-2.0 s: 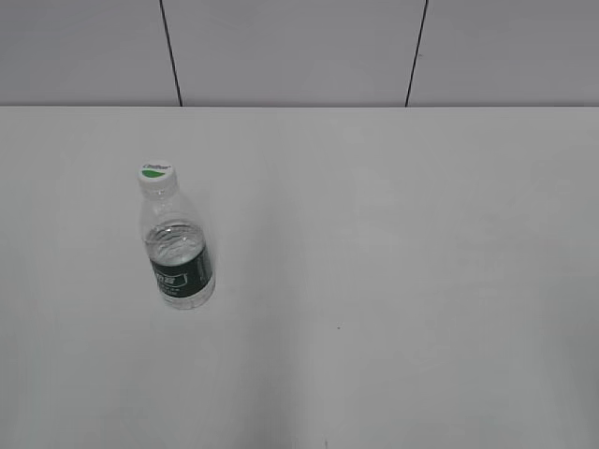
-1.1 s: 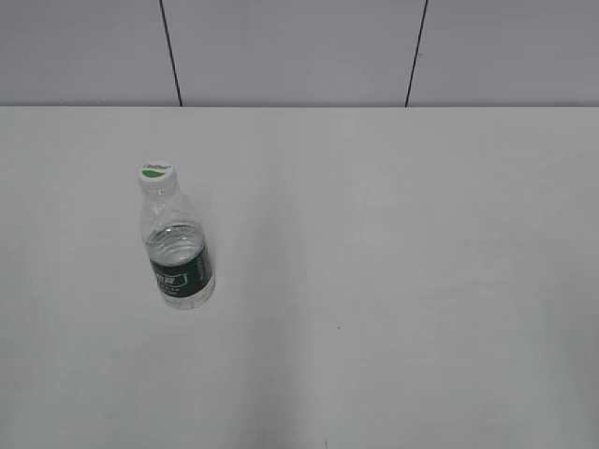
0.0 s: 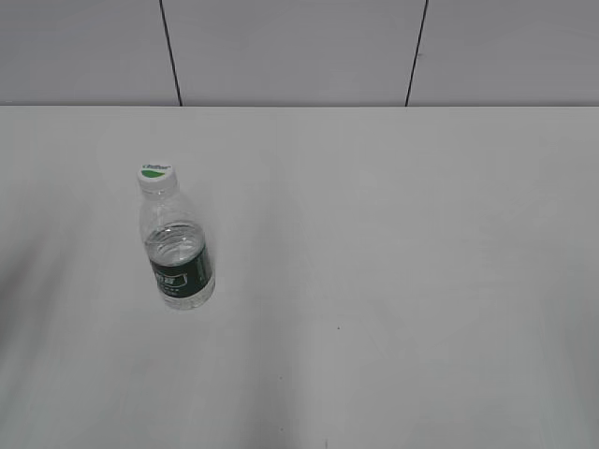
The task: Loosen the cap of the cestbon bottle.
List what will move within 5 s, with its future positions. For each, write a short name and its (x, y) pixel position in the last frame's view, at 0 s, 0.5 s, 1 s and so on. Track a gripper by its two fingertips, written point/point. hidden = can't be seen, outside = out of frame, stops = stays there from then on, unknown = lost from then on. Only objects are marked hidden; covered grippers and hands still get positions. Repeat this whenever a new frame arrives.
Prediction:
clear water bottle with green label: (177, 244) (177, 244) (177, 244) (177, 244) (177, 244) (177, 244) (177, 244) (177, 244) (183, 243) (227, 220) (293, 184)
white and green bottle cap: (156, 174) (156, 174) (156, 174) (156, 174) (156, 174) (156, 174) (156, 174) (156, 174) (161, 171) (206, 143) (286, 109)
robot's left gripper: outside (43, 203)/(67, 213) (89, 250)/(120, 266) (98, 264)/(148, 294) (121, 277)/(164, 304) (149, 247)/(184, 275) (192, 227)/(218, 256) (197, 231)/(216, 254) (199, 232)/(215, 252) (249, 210)/(261, 232) (328, 176)/(340, 201)

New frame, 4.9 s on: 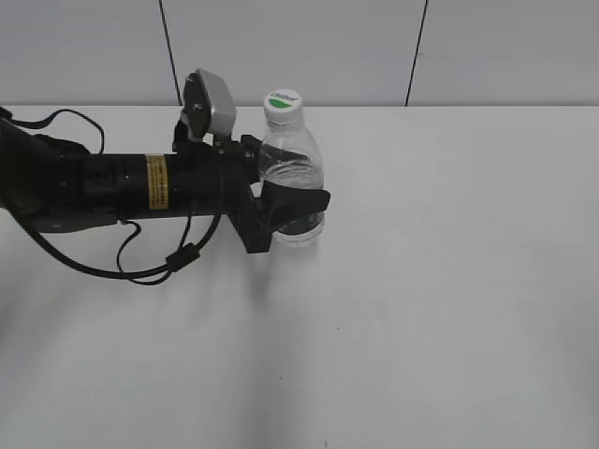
clear water bottle with green label: (291, 181) (301, 193) (310, 206) (315, 213) stops
white and green bottle cap: (283, 105) (295, 120) (308, 136) (315, 145) stops
robot's left gripper: (316, 173)/(328, 197) (338, 186)/(350, 208) (337, 206)/(348, 227) stops
robot's right gripper: outside outside outside outside outside outside outside outside (551, 17)/outside (419, 40)/(476, 52) (364, 75)/(419, 93)

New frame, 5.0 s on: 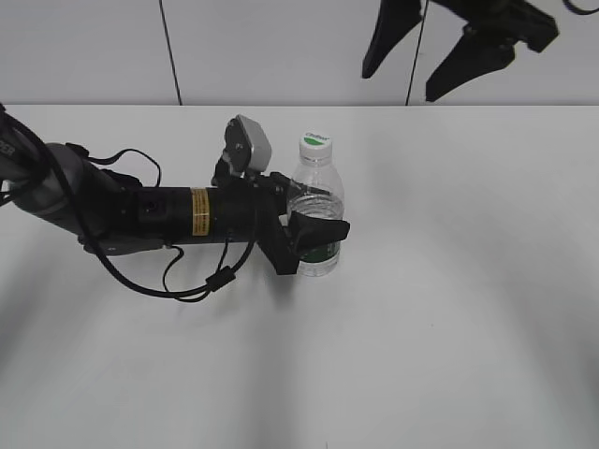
robot's left gripper: (338, 207)/(350, 228) (338, 207)/(350, 228) (338, 207)/(350, 229) (339, 209)/(350, 230) (339, 208)/(350, 230) (340, 209)/(350, 230) (339, 209)/(350, 231) (341, 211)/(351, 233) (342, 213)/(351, 236) (344, 217)/(353, 240) (345, 218)/(353, 241)
robot's right gripper: (373, 70)/(429, 88) (301, 86)/(356, 100) (295, 127)/(348, 135) (291, 144)/(343, 150) (299, 150)/(337, 155) (304, 152)/(334, 152) (315, 158)/(331, 142) (321, 161)/(321, 139) (325, 162)/(316, 139) (322, 140)/(313, 117) (340, 102)/(343, 79)

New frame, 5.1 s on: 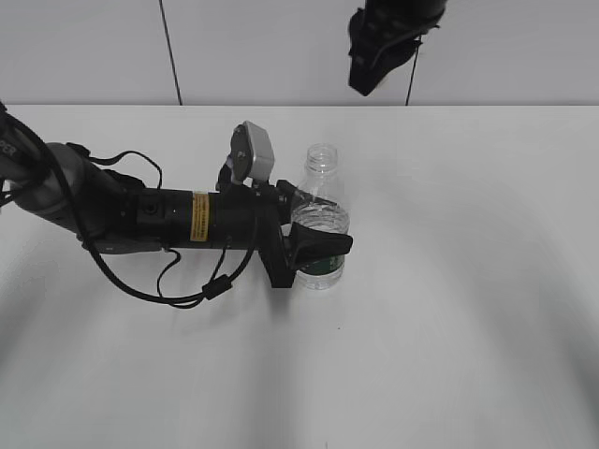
white and green bottle cap: hidden hidden hidden (561, 236) (567, 241) (564, 248) (557, 255) stops
robot's left gripper: (345, 218)/(353, 241) (345, 218)/(353, 241) (344, 213)/(353, 235) (343, 213)/(352, 235) (343, 213)/(352, 235) (343, 213)/(352, 235) (343, 213)/(352, 235) (342, 210)/(354, 236) (349, 155)/(364, 189) (296, 16)/(330, 41) (48, 39)/(105, 45)
robot's right gripper: (359, 90)/(370, 70) (500, 146)/(523, 143) (532, 240)/(556, 242) (549, 241)/(574, 240) (550, 242)/(574, 241) (550, 257)/(574, 256) (538, 257)/(585, 257) (546, 209)/(588, 211) (549, 214)/(591, 217) (561, 174)/outside (564, 123)/outside

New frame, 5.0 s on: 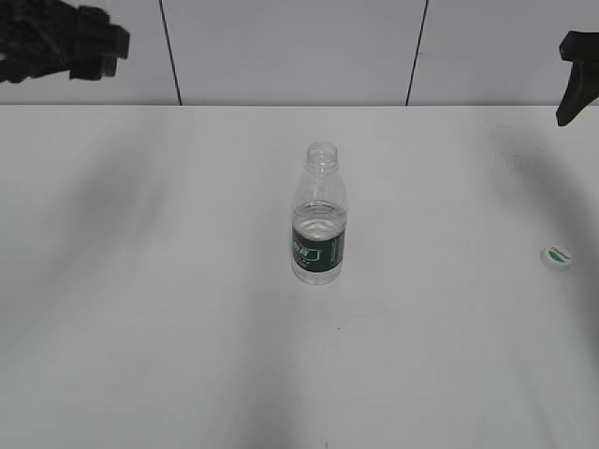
robot's left gripper: (48, 39)/(105, 45) outside/(10, 155) outside outside outside outside stops
robot's right gripper: (564, 123)/outside outside outside outside outside stops

